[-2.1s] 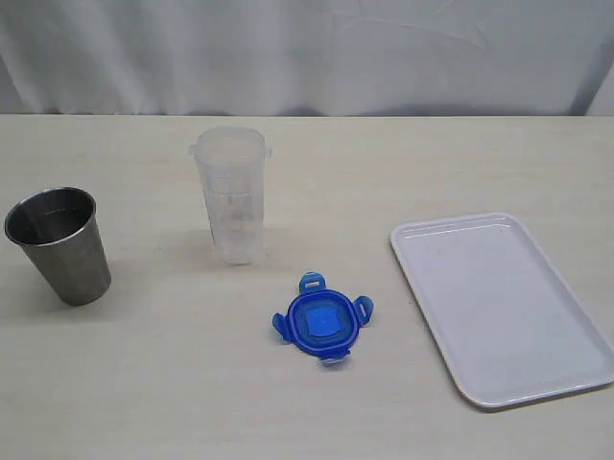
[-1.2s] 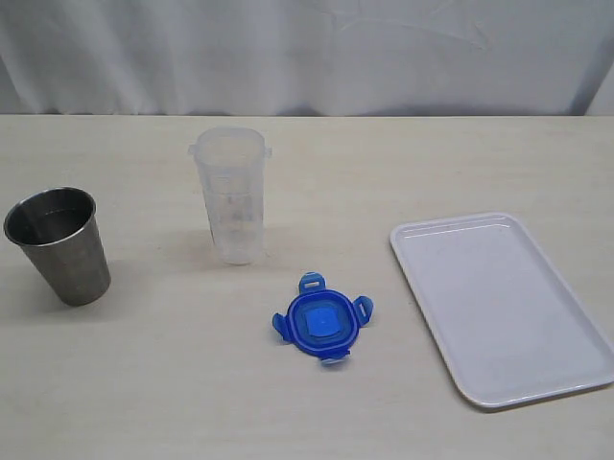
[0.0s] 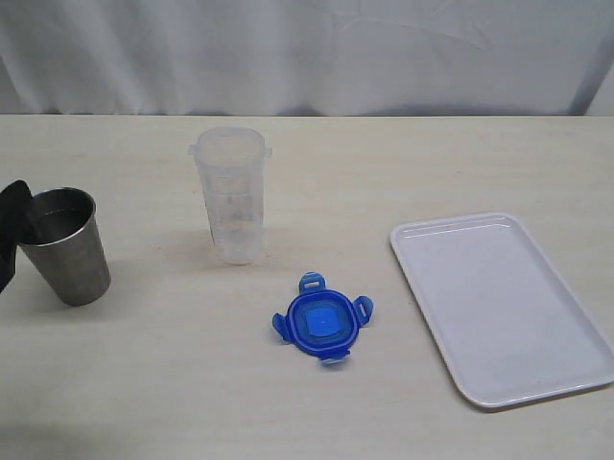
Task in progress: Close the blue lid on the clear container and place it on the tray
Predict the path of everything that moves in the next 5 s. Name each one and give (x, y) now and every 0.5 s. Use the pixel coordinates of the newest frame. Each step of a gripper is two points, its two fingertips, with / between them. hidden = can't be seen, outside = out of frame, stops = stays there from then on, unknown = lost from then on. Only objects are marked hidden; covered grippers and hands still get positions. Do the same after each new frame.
robot's left gripper: outside/(22, 183) outside/(35, 205) outside/(64, 225) outside/(79, 237) (2, 230)/(93, 249) (24, 243)/(107, 259) (29, 247)/(110, 263) (37, 237)/(117, 255) (43, 237)/(121, 257) (42, 228)/(121, 248) (48, 230)/(113, 245)

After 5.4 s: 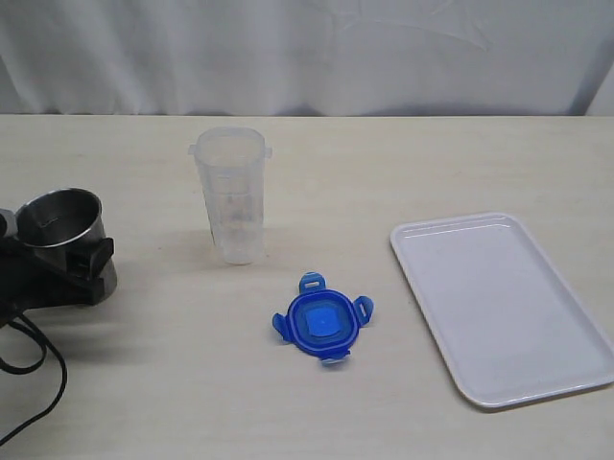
steel cup: (66, 246) (73, 250) (85, 219) (104, 152) (128, 104) (152, 75) (161, 79) (167, 83) (173, 87) stops
robot's left gripper: (50, 231)/(113, 244) (56, 231)/(118, 245) (72, 202)/(131, 216) (80, 132)/(140, 151) (122, 61)/(182, 87) (138, 45)/(195, 85) (149, 48)/(203, 94) (161, 56)/(207, 111) (168, 53)/(207, 116) stops

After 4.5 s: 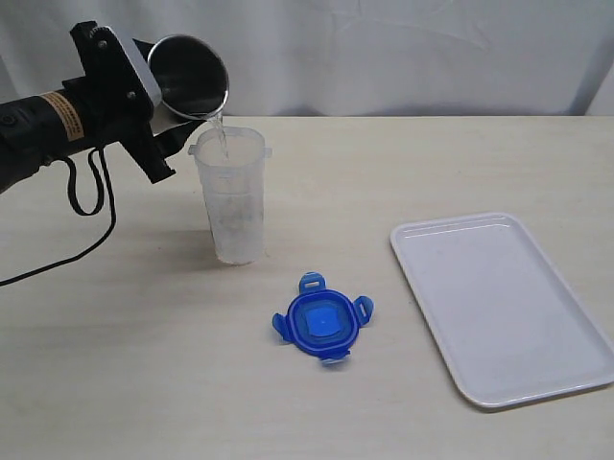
steel cup: (176, 86) (176, 86) (176, 86) (175, 87) (167, 93) (146, 103) (124, 114) (118, 104) (104, 118) (92, 129) (94, 129)
robot's left gripper: (171, 51)/(205, 118) (172, 50)/(205, 118) (172, 50)/(204, 119) (172, 50)/(204, 119) (161, 67)/(205, 121) (92, 76)/(152, 88) (104, 100)/(158, 108) (89, 87)/(142, 94) (77, 114)/(128, 123) (78, 115)/(128, 122) (74, 111)/(133, 119)

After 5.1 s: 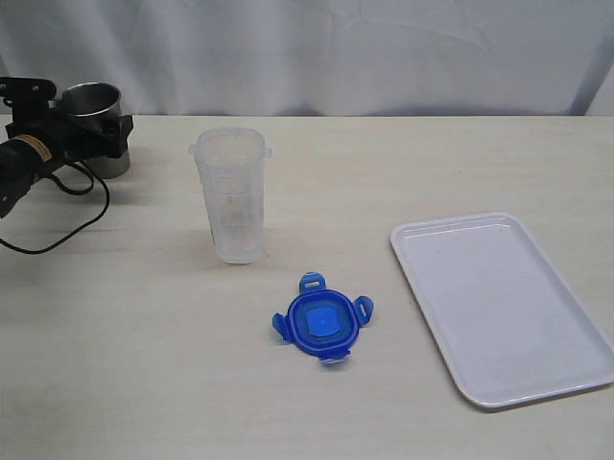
robot's left gripper: (74, 111)/(133, 119) (74, 112)/(136, 121) (68, 110)/(132, 123) (48, 112)/(117, 126) outside/(80, 86) outside/(55, 126) (69, 190)/(152, 192) (123, 228)/(174, 252) (107, 253)/(168, 259) (232, 331)/(280, 328) (264, 327)/(310, 323)

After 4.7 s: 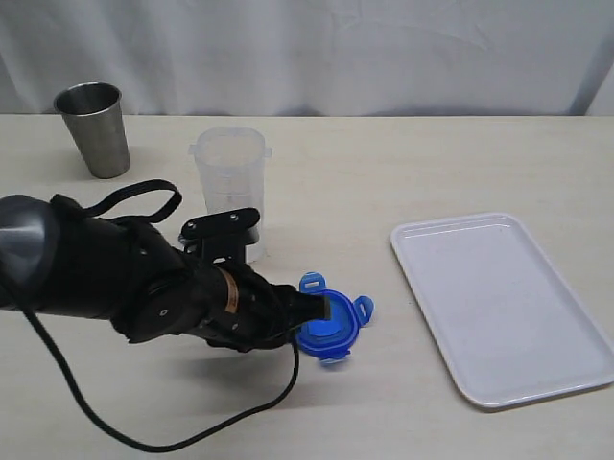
blue lid: (322, 320) (322, 320) (322, 320) (325, 331) (331, 337) (340, 310) (301, 173) (323, 88) (252, 46) (222, 45) (230, 69)
robot's left gripper: (262, 327)/(308, 323) (270, 329)/(315, 323) (280, 330)/(305, 327) (289, 328)/(297, 327) (301, 315)/(309, 316) (334, 284)/(340, 291) (298, 138)/(302, 148) (309, 36)/(312, 47) outside (226, 16)/(228, 25) (230, 36)/(232, 45)

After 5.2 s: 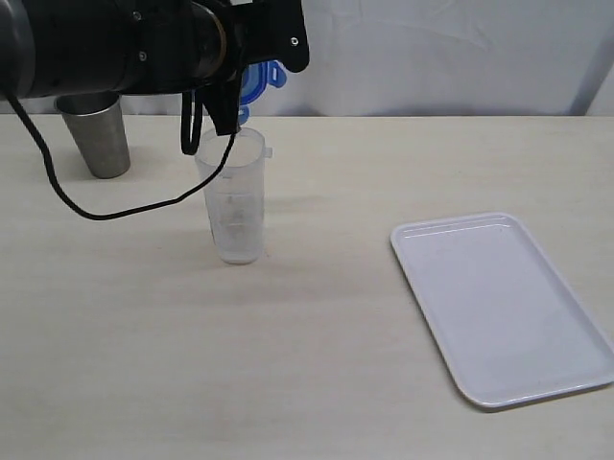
blue lid: (237, 78) (237, 81) (233, 72) hidden hidden hidden hidden (223, 98) (226, 94) hidden hidden
robot's left gripper: (237, 42)/(239, 50) (240, 45)/(242, 54) (237, 29)/(238, 38) (265, 9)/(265, 19) (251, 30)/(253, 40) (223, 46)/(225, 56) (225, 71)/(227, 80) (226, 61)/(228, 70) (231, 54)/(233, 63) (234, 51)/(236, 60) (237, 61)/(239, 70)

